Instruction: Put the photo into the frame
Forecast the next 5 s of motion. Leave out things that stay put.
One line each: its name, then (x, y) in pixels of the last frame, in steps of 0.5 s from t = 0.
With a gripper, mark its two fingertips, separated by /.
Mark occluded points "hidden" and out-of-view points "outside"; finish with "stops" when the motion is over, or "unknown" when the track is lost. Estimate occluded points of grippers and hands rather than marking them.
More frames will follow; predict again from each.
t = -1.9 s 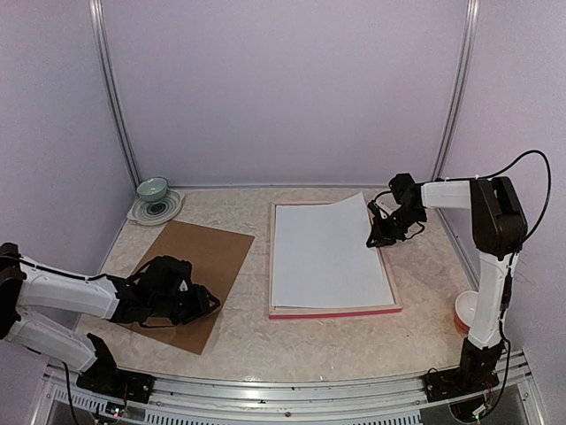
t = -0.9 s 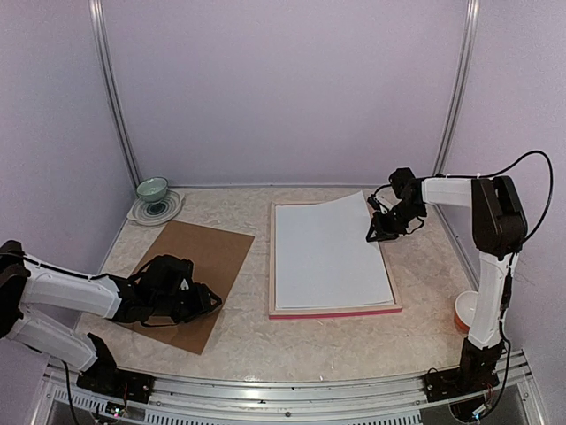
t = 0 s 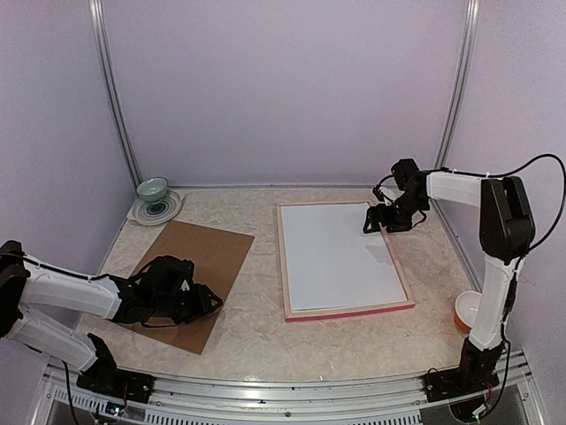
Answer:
brown backing board: (181, 283) (181, 283) (181, 283) (181, 283) (181, 283) (180, 283) (180, 282) (181, 282) (187, 282) (195, 282) (200, 282)
robot's left gripper: (209, 308)/(221, 302) (195, 289)/(217, 280) (160, 266)/(191, 252) (134, 263)/(161, 244) (126, 275)/(151, 256) (126, 276)/(151, 257) (126, 269)/(150, 249) (132, 269)/(156, 250) (143, 268)/(166, 249) (147, 268)/(170, 249) (150, 270)/(173, 251)
robot's right gripper: (365, 231)/(387, 231) (366, 198)/(395, 195) (346, 201)/(369, 205) (281, 219)/(305, 227) (246, 241)/(272, 251) (237, 254)/(263, 263) (236, 254)/(262, 263) (233, 254)/(259, 262) (231, 255)/(257, 263) (238, 274)/(266, 286) (230, 271)/(257, 286)

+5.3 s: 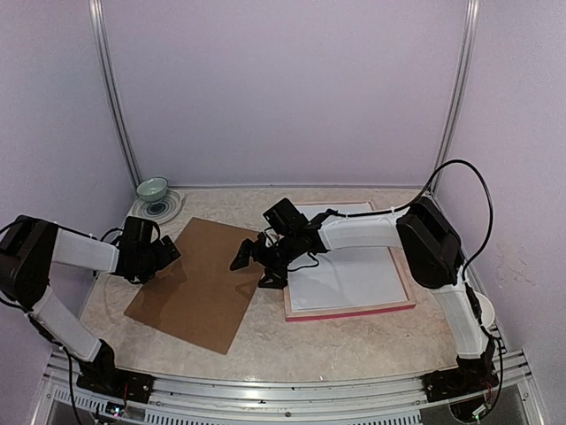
brown backing board: (203, 282) (206, 281) (207, 278) (224, 279) (244, 281) (248, 283) (251, 283) (253, 277) (254, 270) (254, 257) (247, 247)
robot's left gripper: (154, 270)/(177, 251) (156, 273)/(179, 254) (155, 275)/(178, 257) (171, 282)/(195, 264) (187, 283)/(211, 265) (189, 284)/(213, 266) (191, 285)/(215, 266) (196, 286)/(219, 267) (198, 285)/(221, 267) (208, 288)/(231, 270) (214, 290)/(237, 273)
robot's right gripper: (231, 269)/(259, 286) (237, 260)/(261, 280) (236, 250)/(259, 270) (257, 241)/(278, 262) (277, 245)/(298, 265) (280, 249)/(302, 268) (281, 252)/(303, 270) (283, 257)/(304, 275) (280, 237)/(297, 256) (275, 208)/(287, 228) (251, 178)/(258, 200)

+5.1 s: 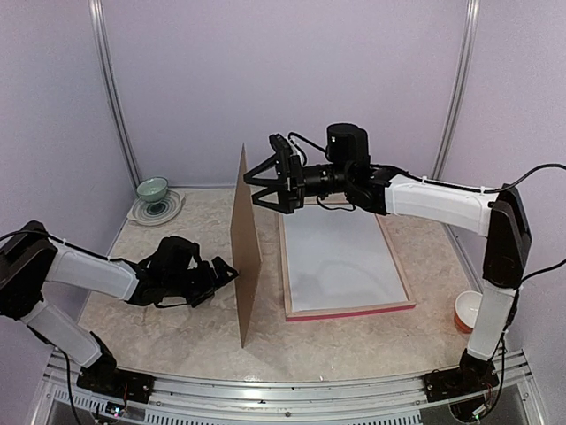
brown backing board: (245, 245) (239, 244) (232, 245) (222, 246) (216, 251) (212, 256) (209, 259) (205, 263) (201, 270) (200, 276) (197, 273)
robot's left gripper: (213, 291)/(237, 274) (211, 283)/(234, 266) (195, 232)/(213, 211) (186, 221)/(201, 198) (183, 220)/(198, 196) (178, 225)/(190, 202) (178, 230)/(184, 216) (174, 242)/(181, 229) (164, 258)/(168, 251) (163, 260)/(164, 259) (161, 259)/(161, 258)
robot's right gripper: (246, 179)/(253, 200) (229, 196)/(236, 216) (221, 206)/(230, 226) (213, 215)/(221, 235) (215, 250)/(226, 268) (217, 260)/(228, 277) (222, 270)/(234, 284) (232, 282)/(248, 294) (238, 282)/(255, 293) (238, 282)/(256, 292) (250, 267)/(266, 279)

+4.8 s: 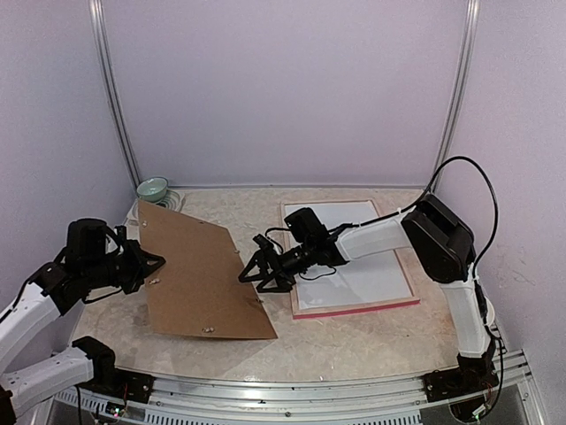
brown backing board: (200, 276) (201, 255) (215, 236) (232, 224) (243, 214) (243, 209) (250, 210) (270, 206) (304, 199) (339, 177) (358, 177)
robot's left gripper: (163, 261)/(163, 260) (160, 246)/(160, 246) (168, 233)/(168, 233) (183, 236)/(183, 237) (185, 233)/(185, 233) (185, 227)/(185, 227) (192, 227)/(192, 227) (188, 227)/(189, 221) (190, 242)/(196, 232) (245, 256)/(261, 246) (281, 261)/(295, 254)
robot's right gripper: (241, 278)/(259, 289) (258, 243)/(271, 255) (286, 212)/(297, 217) (301, 215)/(300, 215) (296, 228)/(290, 222) (298, 232)/(292, 228) (303, 229)/(302, 229) (318, 220)/(317, 220) (342, 209)/(342, 210) (380, 184)/(380, 185) (396, 186)/(396, 187)

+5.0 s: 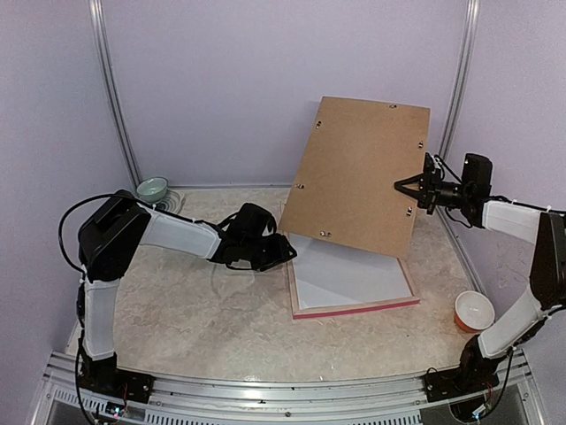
white photo sheet: (343, 256) (343, 256) (337, 260) (315, 269) (303, 271) (296, 271) stops
red-edged wooden picture frame: (343, 259) (343, 259) (337, 264) (315, 273) (303, 274) (296, 274) stops
brown backing board: (359, 177) (362, 172) (360, 178) (351, 188) (339, 213) (325, 234) (314, 253) (310, 256) (305, 260) (302, 262) (300, 264)
robot's left gripper: (281, 261)/(295, 255) (286, 261)/(294, 258) (277, 263)/(283, 261) (253, 269)/(258, 267) (238, 270)/(244, 268) (229, 269)/(235, 268) (224, 267)/(232, 264) (219, 261)/(231, 256) (218, 270)/(230, 265) (220, 275)/(232, 270) (227, 278)/(237, 274)
robot's right gripper: (396, 185)/(396, 187) (398, 181)/(398, 182) (398, 187)/(398, 189) (390, 198)/(390, 199) (378, 217)/(378, 219) (363, 237)/(363, 239) (350, 253)/(350, 255) (344, 259)/(344, 260) (340, 258)/(340, 260) (338, 259)/(338, 260) (335, 260)/(335, 261)

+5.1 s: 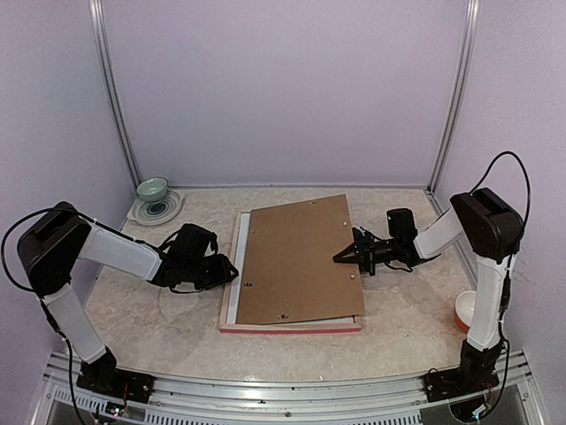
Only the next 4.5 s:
robot's right gripper: (334, 260)/(334, 262) (332, 262)/(332, 263) (331, 262)/(332, 264) (328, 262)/(330, 268) (325, 262)/(330, 273) (327, 262)/(336, 275) (325, 260)/(337, 274) (325, 262)/(339, 275) (327, 262)/(342, 274) (327, 261)/(344, 274)

